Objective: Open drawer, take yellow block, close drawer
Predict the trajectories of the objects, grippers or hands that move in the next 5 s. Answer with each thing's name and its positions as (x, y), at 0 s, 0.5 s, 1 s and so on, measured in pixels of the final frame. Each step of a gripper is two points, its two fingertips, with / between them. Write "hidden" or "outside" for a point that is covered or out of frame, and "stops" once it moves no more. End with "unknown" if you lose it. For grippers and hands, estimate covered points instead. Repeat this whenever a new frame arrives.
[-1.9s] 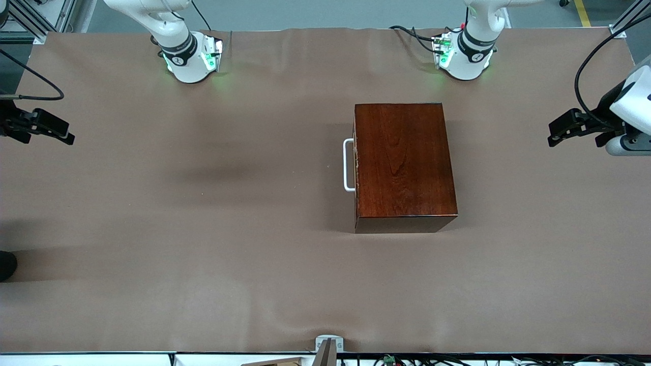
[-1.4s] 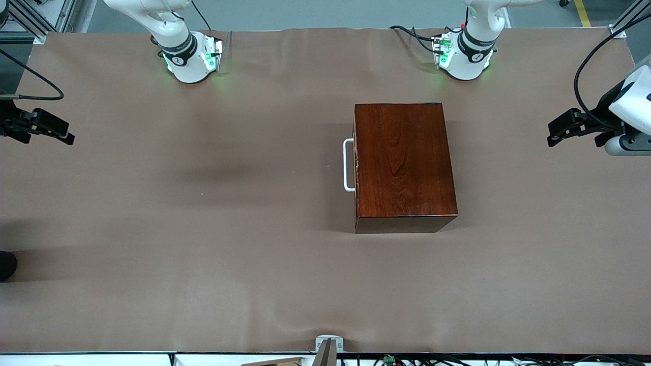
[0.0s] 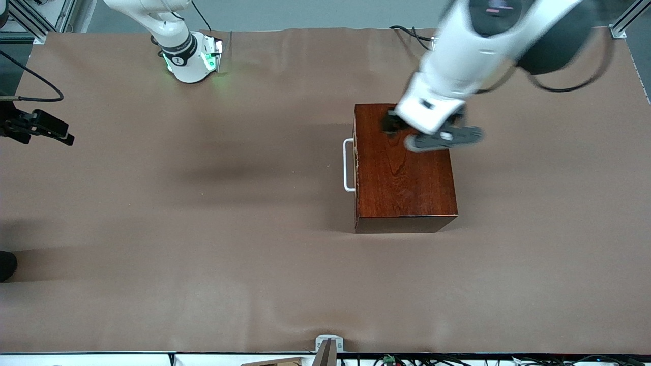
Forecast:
wooden drawer with white handle: (398, 166) (398, 166) (398, 166) (398, 166) (398, 166) (398, 166) (398, 166) (397, 166) (393, 166) (383, 166) (377, 166)
robot's left gripper: (388, 135)/(426, 130) (313, 120)/(349, 116) (303, 135)/(334, 131) (306, 147)/(336, 147) (313, 157)/(342, 158) (317, 162)/(345, 162) (319, 163)/(346, 164) (319, 164)/(347, 165) (314, 166)/(342, 166) (304, 166)/(332, 165) (298, 165)/(326, 164)

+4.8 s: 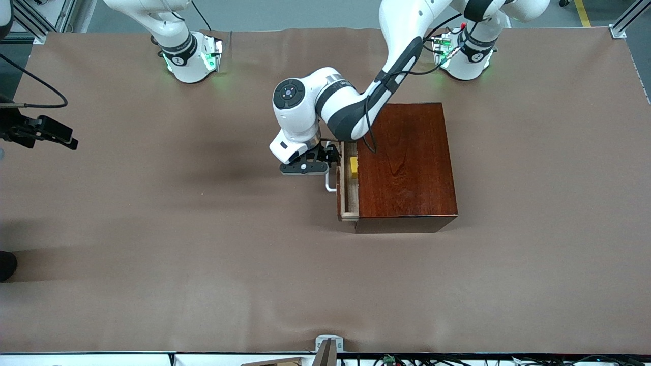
wooden drawer with white handle: (379, 166) (373, 166) (367, 166) (361, 166) (356, 166) (351, 166) stops
yellow block: (359, 167) (352, 167) (347, 167) (341, 167) (336, 167) (330, 167) stops
robot's left gripper: (301, 165)/(328, 164) (294, 164)/(322, 164) (288, 164)/(316, 164) (281, 163)/(309, 164) (277, 163)/(306, 164) (271, 162)/(299, 163) (270, 163)/(299, 163) (269, 161)/(298, 161) (270, 145)/(302, 143) (330, 135)/(367, 131) (423, 143)/(464, 141)
robot's right gripper: (35, 144)/(75, 146) (41, 151)/(80, 153) (48, 154)/(87, 154) (66, 155)/(105, 154) (69, 154)/(107, 157) (90, 159)/(124, 167) (106, 157)/(136, 170) (123, 154)/(150, 173) (138, 150)/(162, 174) (168, 151)/(188, 178) (227, 150)/(240, 180)

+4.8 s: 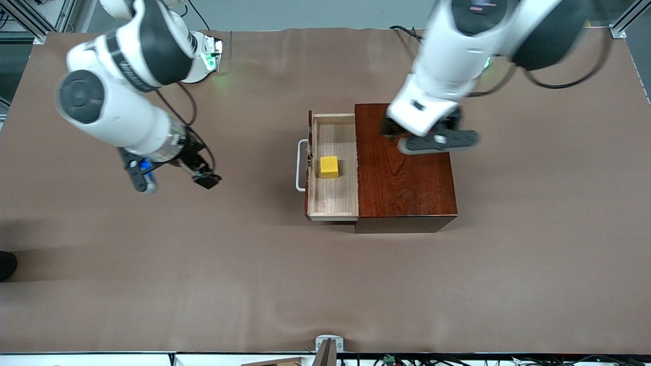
yellow block: (329, 167) (329, 167) (329, 167) (329, 167) (329, 167) (329, 167) (329, 167) (329, 167) (328, 166) (301, 172) (265, 178)
robot's left gripper: (393, 140)/(433, 137) (485, 153)/(526, 152) (534, 155)/(576, 154) (537, 151)/(579, 150) (536, 151)/(578, 150) (536, 151)/(578, 150) (536, 151)/(578, 150) (535, 151)/(577, 150) (535, 151)/(577, 150) (530, 150)/(572, 150) (512, 147)/(554, 149)
robot's right gripper: (203, 150)/(219, 179) (259, 147)/(268, 177) (295, 145)/(299, 175) (318, 148)/(320, 177) (328, 148)/(331, 176) (331, 150)/(333, 178) (332, 155)/(335, 178) (332, 161)/(334, 176) (333, 159)/(335, 175) (320, 161)/(323, 178) (272, 167)/(281, 184)

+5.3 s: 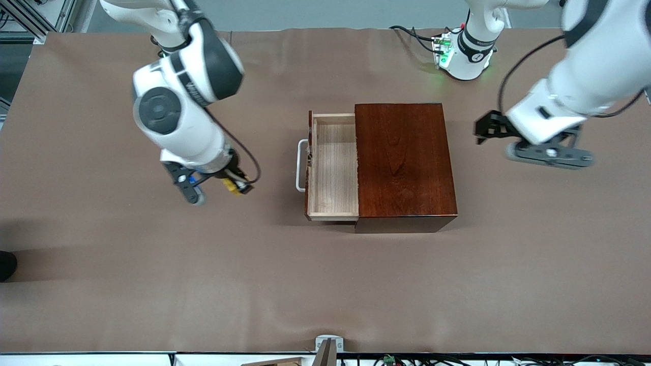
wooden drawer with white handle: (350, 166) (350, 166) (350, 166) (350, 166) (350, 166) (350, 166) (350, 166) (362, 166) (377, 166) (388, 166) (393, 166)
yellow block: (234, 183) (192, 187) (168, 188) (148, 192) (143, 212) (142, 226) (148, 225) stops
robot's left gripper: (478, 141)/(520, 148) (404, 133)/(441, 148) (333, 113)/(360, 136) (292, 127)/(302, 156) (290, 141)/(289, 169) (297, 150)/(296, 177) (301, 153)/(299, 180) (310, 154)/(309, 181) (331, 152)/(330, 180) (341, 152)/(340, 180) (353, 153)/(354, 182)
robot's right gripper: (236, 171)/(247, 186) (190, 175)/(204, 186) (163, 175)/(180, 181) (141, 185)/(158, 187) (128, 211)/(144, 210) (136, 221)/(152, 222) (143, 220)/(157, 222) (139, 220)/(161, 222) (131, 217)/(157, 220) (106, 213)/(136, 215) (72, 177)/(107, 178)

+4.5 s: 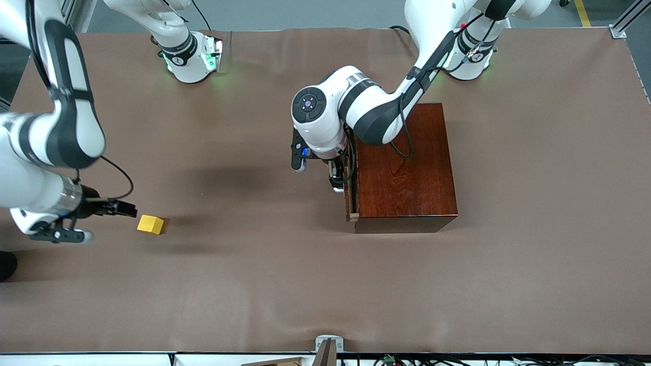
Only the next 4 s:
robot's left gripper: (341, 152)/(341, 180) (353, 153)/(354, 182) (349, 158)/(352, 186) (322, 163)/(338, 188) (379, 158)/(414, 178) (502, 167)/(547, 178) (559, 163)/(605, 166) (553, 158)/(597, 160) (552, 146)/(596, 146)
robot's right gripper: (104, 212)/(134, 214) (69, 172)/(104, 173) (44, 138)/(84, 139) (34, 137)/(74, 138) (30, 145)/(71, 147) stops

